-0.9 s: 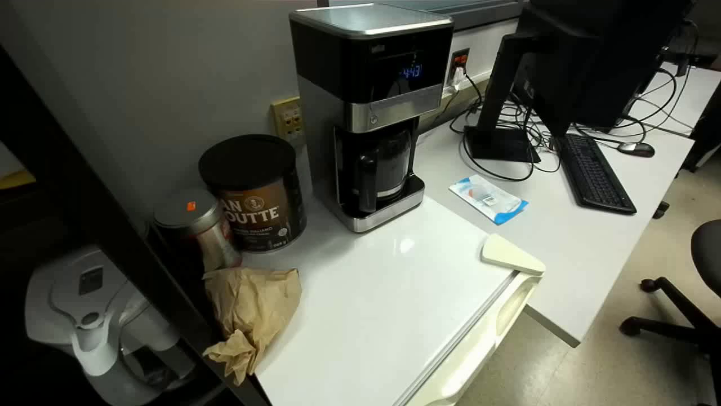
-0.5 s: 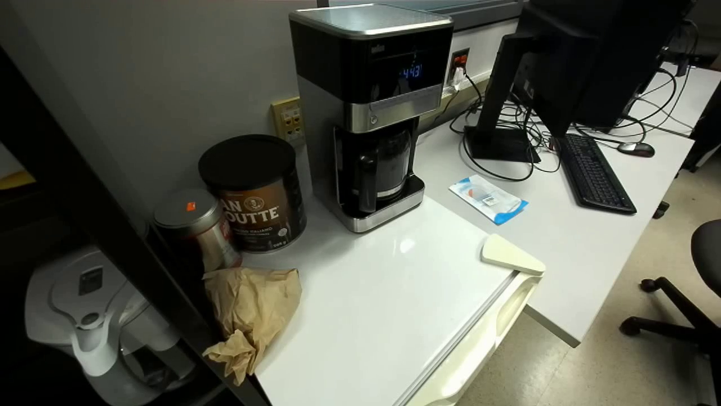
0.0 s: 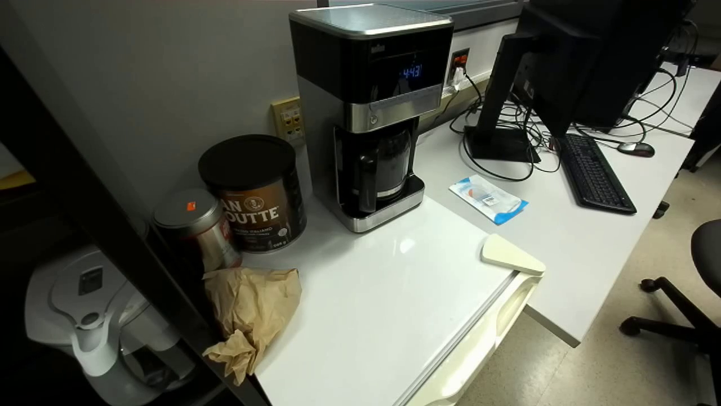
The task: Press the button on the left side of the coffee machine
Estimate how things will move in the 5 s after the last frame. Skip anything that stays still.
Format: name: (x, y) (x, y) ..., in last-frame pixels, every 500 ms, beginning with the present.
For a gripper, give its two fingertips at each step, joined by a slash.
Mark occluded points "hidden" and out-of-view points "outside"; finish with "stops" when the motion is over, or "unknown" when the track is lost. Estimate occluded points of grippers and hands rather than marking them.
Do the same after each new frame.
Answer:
gripper: outside outside outside (624, 49)/(630, 111) (547, 85)/(546, 116) (476, 86)/(476, 87) (443, 126)/(443, 127) (420, 121)/(419, 122) (399, 118)/(399, 119) (383, 119)/(383, 120) (375, 118)/(374, 118)

